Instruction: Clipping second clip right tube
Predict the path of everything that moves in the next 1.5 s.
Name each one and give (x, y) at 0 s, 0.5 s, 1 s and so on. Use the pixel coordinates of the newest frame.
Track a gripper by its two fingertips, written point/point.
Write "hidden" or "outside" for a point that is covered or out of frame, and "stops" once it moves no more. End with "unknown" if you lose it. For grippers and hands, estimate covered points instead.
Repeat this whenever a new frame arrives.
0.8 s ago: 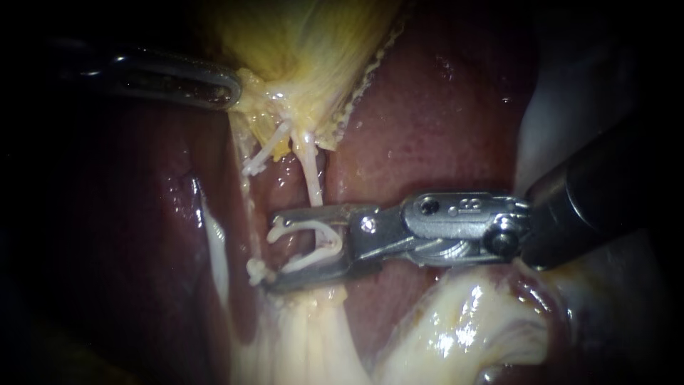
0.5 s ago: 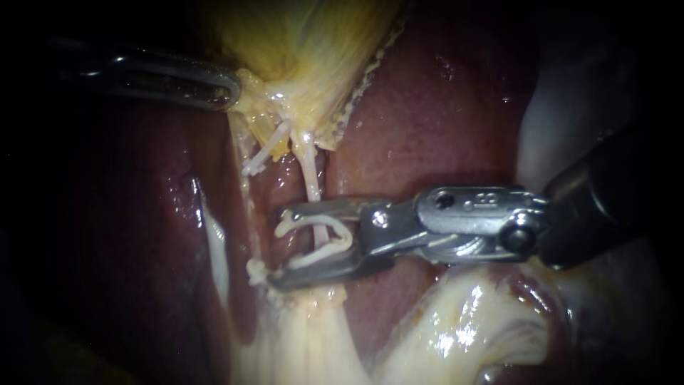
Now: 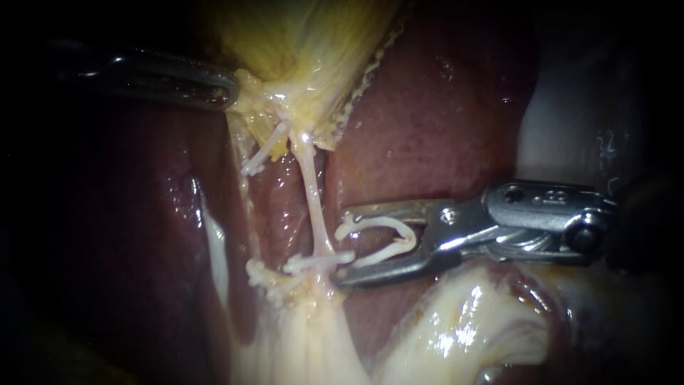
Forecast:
white plastic clip: (376, 242) (346, 231) (317, 246) (307, 254)
right gripper: (343, 214)/(333, 278) (313, 211)/(301, 261) (279, 238)/(270, 281) (268, 253)/(262, 282)

